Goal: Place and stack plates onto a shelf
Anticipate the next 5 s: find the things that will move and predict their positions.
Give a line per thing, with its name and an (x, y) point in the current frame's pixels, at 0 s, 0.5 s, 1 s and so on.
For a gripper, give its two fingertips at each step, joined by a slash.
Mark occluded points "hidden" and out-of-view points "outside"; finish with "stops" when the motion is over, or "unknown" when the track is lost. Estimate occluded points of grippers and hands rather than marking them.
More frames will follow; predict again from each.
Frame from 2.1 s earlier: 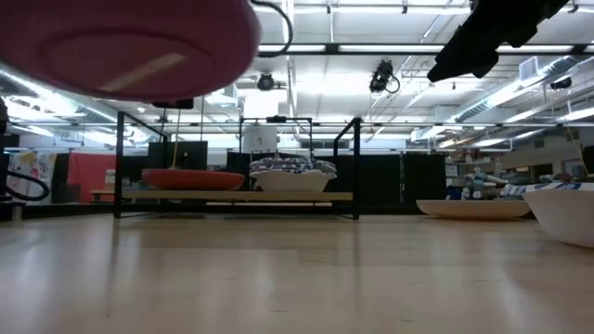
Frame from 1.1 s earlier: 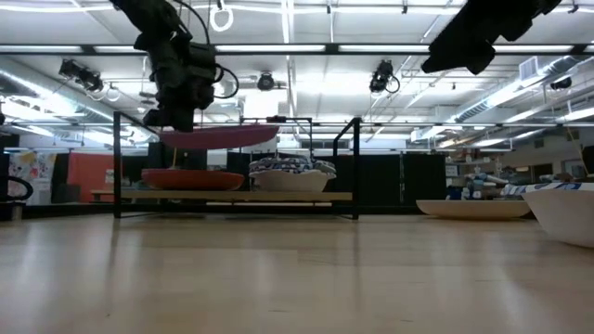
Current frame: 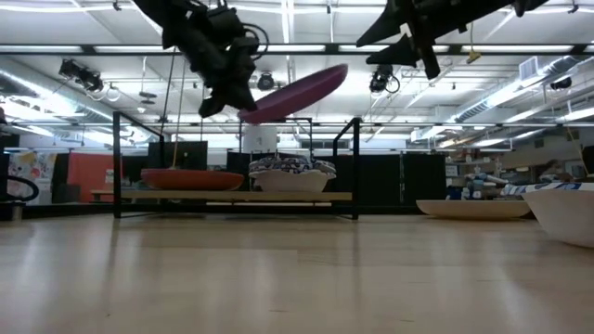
purple plate: (293, 94) (309, 84) (285, 90) (248, 110) (209, 134) (204, 136) (200, 145) (198, 149) (197, 157) (196, 166) (196, 173)
robot's left gripper: (257, 112)/(257, 112) (270, 104)/(270, 104) (251, 99)/(251, 99) (191, 115)/(191, 115) (173, 121)/(173, 121) (170, 122)/(171, 122) (169, 127)/(170, 127) (168, 132)/(169, 132) (166, 132)/(173, 133) (168, 131)/(179, 132) (193, 125)/(203, 123)
robot's right gripper: (358, 47)/(367, 62) (352, 34)/(360, 51) (353, 33)/(360, 48) (353, 34)/(360, 48) (353, 34)/(360, 49) (353, 34)/(360, 49) (353, 34)/(360, 49) (353, 34)/(360, 49) (353, 34)/(360, 49) (353, 38)/(361, 53) (356, 47)/(364, 60)

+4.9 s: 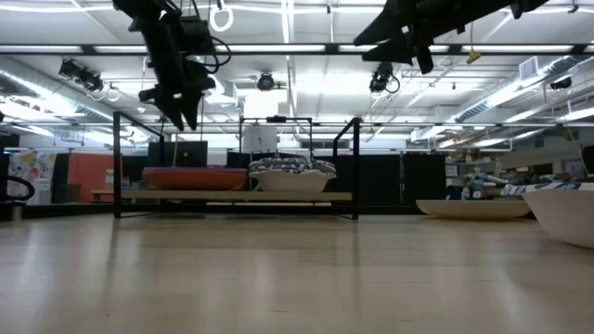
beige plate: (473, 209) (473, 209) (473, 209) (473, 209) (473, 209) (473, 209) (473, 209) (474, 208) (475, 207) (474, 201) (465, 177)
robot's left gripper: (184, 129)/(194, 128) (225, 105)/(233, 101) (257, 75)/(262, 66) (263, 56)/(266, 44) (264, 50)/(266, 37) stops
robot's right gripper: (355, 46)/(363, 59) (368, 46)/(375, 58) (408, 67)/(415, 74) (445, 111)/(452, 113) (459, 154)/(465, 153) (448, 185)/(457, 183) (446, 202)/(454, 198) (455, 217)/(461, 213) (457, 214)/(458, 213) (454, 204)/(454, 204) (443, 168)/(443, 168)

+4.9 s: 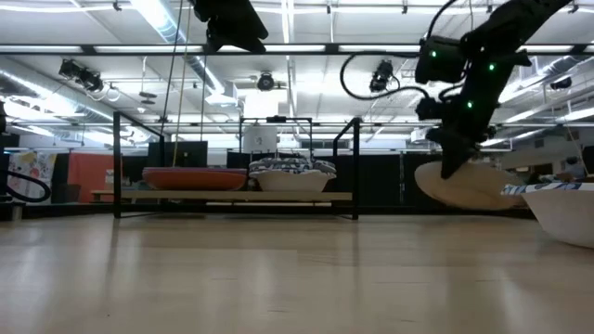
beige plate: (470, 186) (447, 142) (422, 104) (421, 88) (407, 78) (386, 62) (341, 27) (323, 19) (316, 19) (308, 19) (303, 25)
robot's left gripper: (264, 51)/(266, 37) (264, 51)/(266, 37) (263, 52)/(266, 38) (263, 52)/(266, 38) (263, 52)/(267, 36) (263, 30)/(256, 10) outside outside outside outside outside
robot's right gripper: (445, 176)/(446, 176) (430, 129)/(431, 129) (408, 81)/(408, 81) (417, 56)/(417, 56) (445, 41)/(444, 43) (425, 13)/(423, 14) outside outside outside outside outside

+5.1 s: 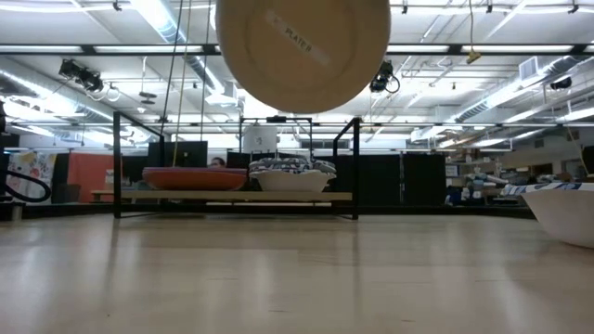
beige plate: (303, 26) (298, 33) (286, 41) (287, 36) (294, 37) (269, 50) (239, 78) (221, 104) (210, 122) (203, 133) (201, 138)
robot's left gripper: outside outside outside outside outside (276, 9)/(276, 9) (246, 63)/(246, 63) (240, 101)/(241, 101) (236, 120)/(236, 120) (229, 122)/(229, 122) (229, 122)/(230, 122)
robot's right gripper: outside outside outside outside (494, 11)/(466, 38) (494, 36)/(468, 60) (492, 39)/(466, 63) (490, 36)/(464, 60) stops

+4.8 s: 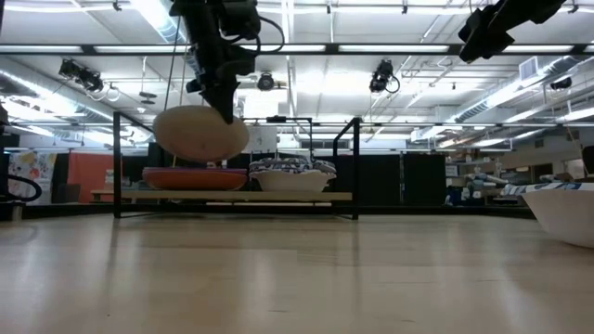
beige plate: (200, 134) (202, 144) (200, 152) (200, 161) stops
blue-patterned white bowl: (577, 213) (577, 213) (577, 213) (577, 213) (577, 213) (577, 213) (577, 213) (577, 213) (577, 213) (575, 214) (557, 213)
robot's left gripper: (229, 122)/(230, 122) (230, 136)/(230, 136) (230, 147)/(231, 147) (227, 147)/(233, 147) (225, 139)/(230, 140) (235, 94)/(238, 86) (267, 23)/(266, 7) (275, 16)/outside (276, 16)/outside (232, 8)/outside (205, 77)/(200, 65)
robot's right gripper: (489, 35)/(463, 60) (488, 33)/(462, 59) (490, 33)/(463, 58) (492, 32)/(464, 58) (492, 32)/(464, 58) (493, 31)/(465, 57) (499, 47)/(469, 73) (521, 114)/(480, 130) (540, 182)/(491, 185) (540, 209)/(500, 209) (516, 207)/(506, 207)

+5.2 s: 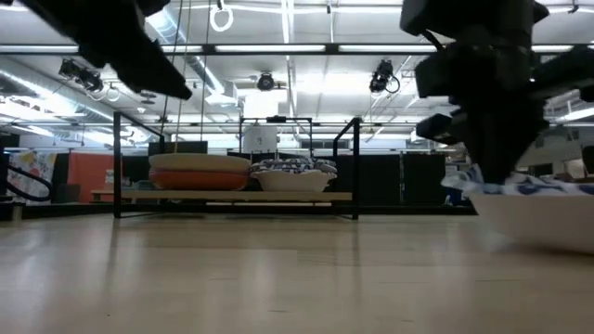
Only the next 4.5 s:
blue-patterned white bowl: (547, 212) (437, 131) (301, 48) (291, 70) (288, 122) (290, 131) (293, 140) (295, 148) (297, 155) (298, 162)
robot's left gripper: (191, 94)/(184, 83) (191, 105)/(183, 94) (199, 106)/(193, 97) stops
robot's right gripper: (489, 192)/(488, 192) (399, 126)/(399, 126) (307, 46)/(307, 46) (308, 60)/(308, 60) (304, 108)/(304, 108) (309, 122)/(309, 122) (310, 127)/(311, 127) (312, 129)/(315, 131) (317, 134)/(324, 135) (305, 115)/(313, 116)

